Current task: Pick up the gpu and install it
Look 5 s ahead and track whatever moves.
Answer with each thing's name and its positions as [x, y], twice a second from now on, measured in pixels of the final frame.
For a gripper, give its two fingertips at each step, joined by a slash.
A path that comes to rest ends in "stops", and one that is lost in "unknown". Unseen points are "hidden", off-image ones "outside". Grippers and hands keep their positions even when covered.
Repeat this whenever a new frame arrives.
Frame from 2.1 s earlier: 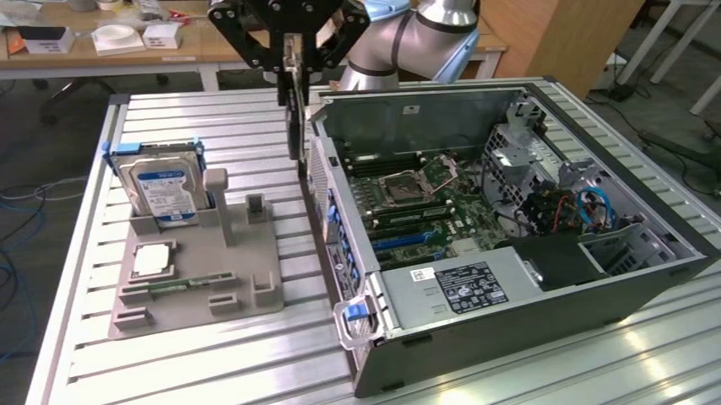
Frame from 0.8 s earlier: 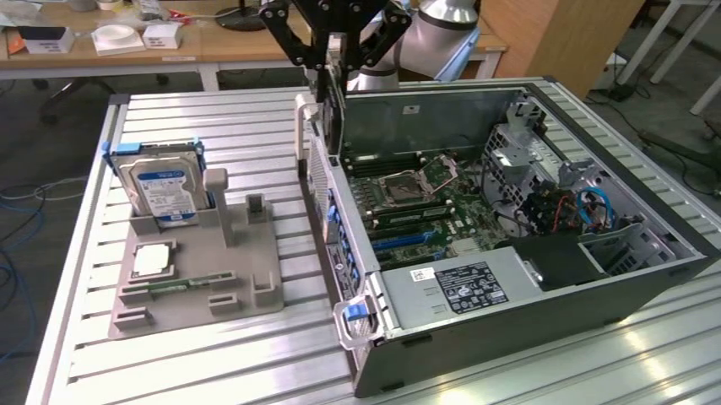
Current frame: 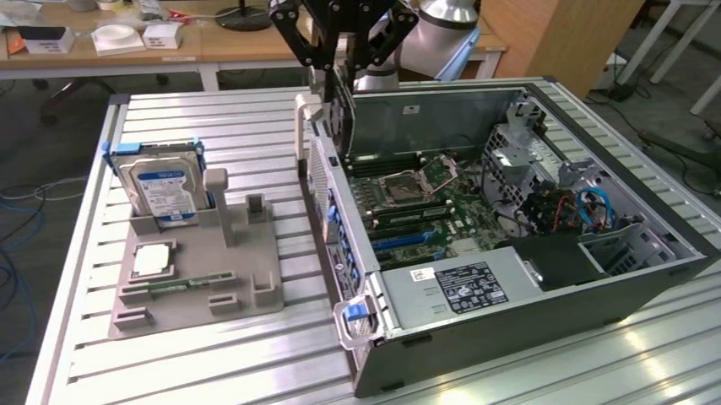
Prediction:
graphics card: [341, 106] [357, 104] [373, 102] [389, 101] [404, 99] [423, 97] [438, 96] [451, 94] [465, 93] stops
gripper: [342, 100]/[327, 101] [356, 99]/[341, 100] [376, 98]/[361, 99] [394, 97]/[380, 97] [408, 96]/[394, 96] [425, 94]/[411, 95] [441, 93]/[428, 94] [455, 93]/[442, 94] [471, 93]/[459, 93] [479, 93]/[467, 93] [479, 93]/[467, 93]

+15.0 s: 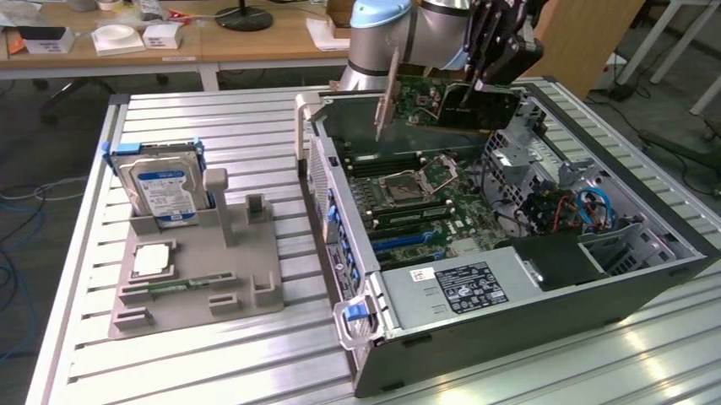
graphics card: [451, 105] [451, 109] [451, 114] [451, 118] [450, 122] [447, 127] [444, 133] [442, 139] [441, 145] [439, 152] [436, 158]
gripper: [465, 99]/[469, 107] [464, 101]/[469, 109] [467, 103]/[473, 112] [467, 108]/[473, 116] [465, 114]/[472, 122] [463, 120]/[469, 128] [461, 125]/[467, 133] [459, 131]/[464, 139] [458, 139]/[464, 147] [457, 144]/[462, 153] [454, 150]/[459, 159]

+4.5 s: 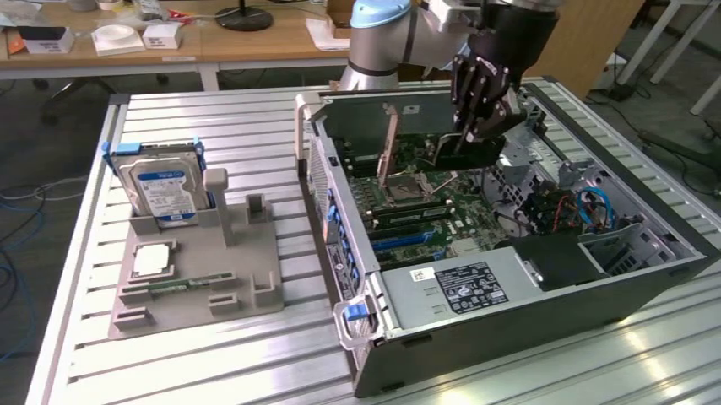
graphics card: [439, 152] [436, 158] [432, 164] [428, 169] [426, 174] [424, 179] [421, 184] [419, 189] [417, 194] [415, 198] [411, 202]
gripper: [457, 144]/[462, 153] [454, 150]/[459, 159] [450, 156]/[455, 164] [443, 161]/[448, 170] [443, 165]/[448, 173] [441, 170]/[446, 178] [437, 175]/[442, 183] [435, 180]/[440, 188] [433, 184]/[438, 193] [431, 189]/[436, 197] [428, 194]/[432, 202]

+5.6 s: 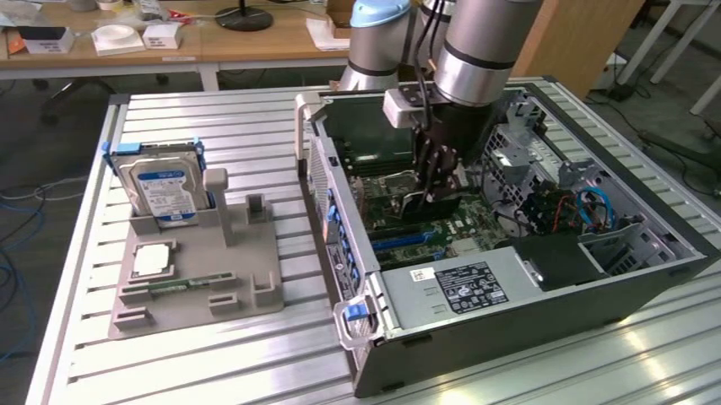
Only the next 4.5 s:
graphics card: [406, 209] [404, 212] [403, 214] [402, 216] [401, 219] [400, 220] stops
gripper: [420, 199]/[425, 208] [419, 204]/[424, 212] [419, 209]/[423, 217] [416, 211]/[421, 220] [416, 214]/[421, 222] [414, 214]/[418, 223] stops

